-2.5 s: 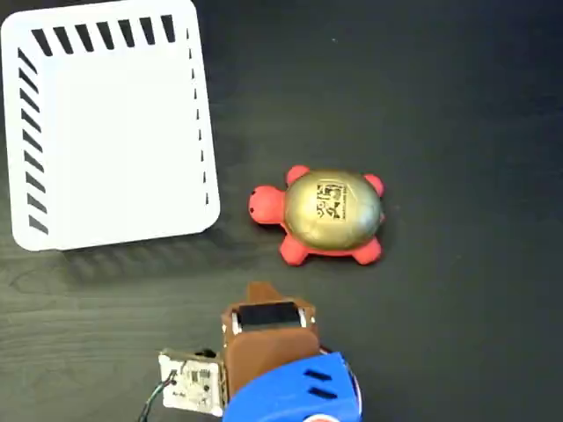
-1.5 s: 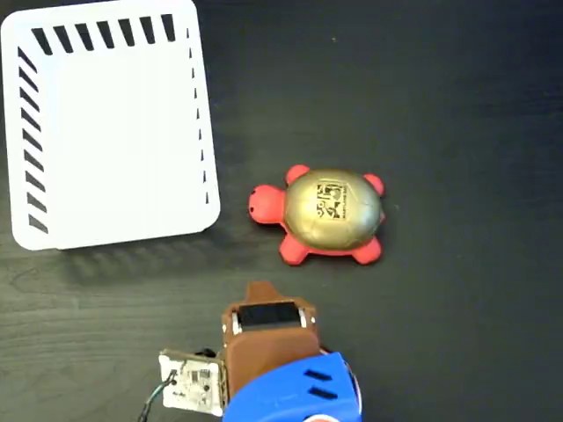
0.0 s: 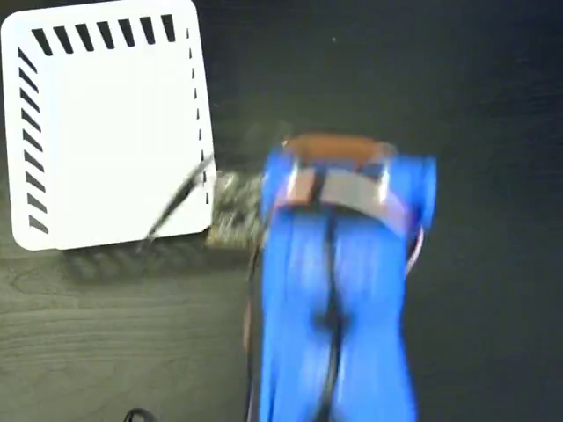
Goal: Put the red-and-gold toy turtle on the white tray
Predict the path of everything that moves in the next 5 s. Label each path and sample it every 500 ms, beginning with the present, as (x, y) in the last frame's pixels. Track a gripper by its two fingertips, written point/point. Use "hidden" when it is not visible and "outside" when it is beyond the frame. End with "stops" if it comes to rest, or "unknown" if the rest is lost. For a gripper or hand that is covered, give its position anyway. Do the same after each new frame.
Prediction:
red-and-gold toy turtle: hidden hidden (322, 214) (322, 214) (322, 214) (322, 214) (326, 212) (326, 175) (257, 56) (92, 70) (96, 111)
brown robot gripper: (322, 163)/(318, 229) (325, 159)/(322, 236) (329, 157)/(326, 244) (337, 161)/(331, 253) (336, 164)/(330, 256) (337, 170)/(332, 254) (341, 172)/(336, 250) (341, 134)/(335, 214) (267, 14)/(271, 96) (91, 27)/(117, 105) (97, 69)/(123, 145)

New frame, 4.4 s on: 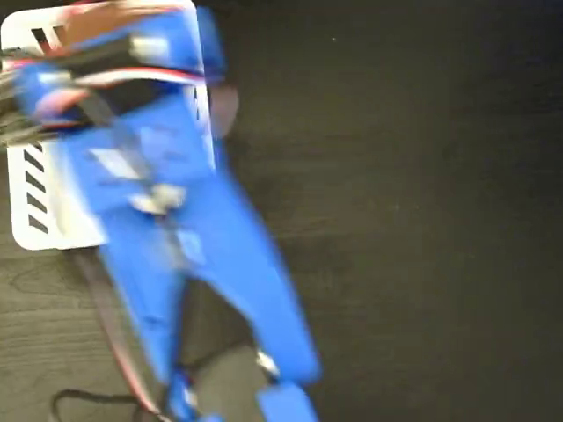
red-and-gold toy turtle: (92, 60) (92, 109) (113, 115) (117, 120) (122, 124) stops
brown robot gripper: (91, 16)/(117, 95) (92, 68)/(119, 144) (114, 74)/(139, 149) (104, 68)/(133, 154) (95, 63)/(128, 159) (90, 48)/(125, 143) (95, 13)/(127, 86) (167, 84)/(185, 131) (251, 184)/(254, 207) (253, 222)/(255, 241) (254, 260)/(256, 275)

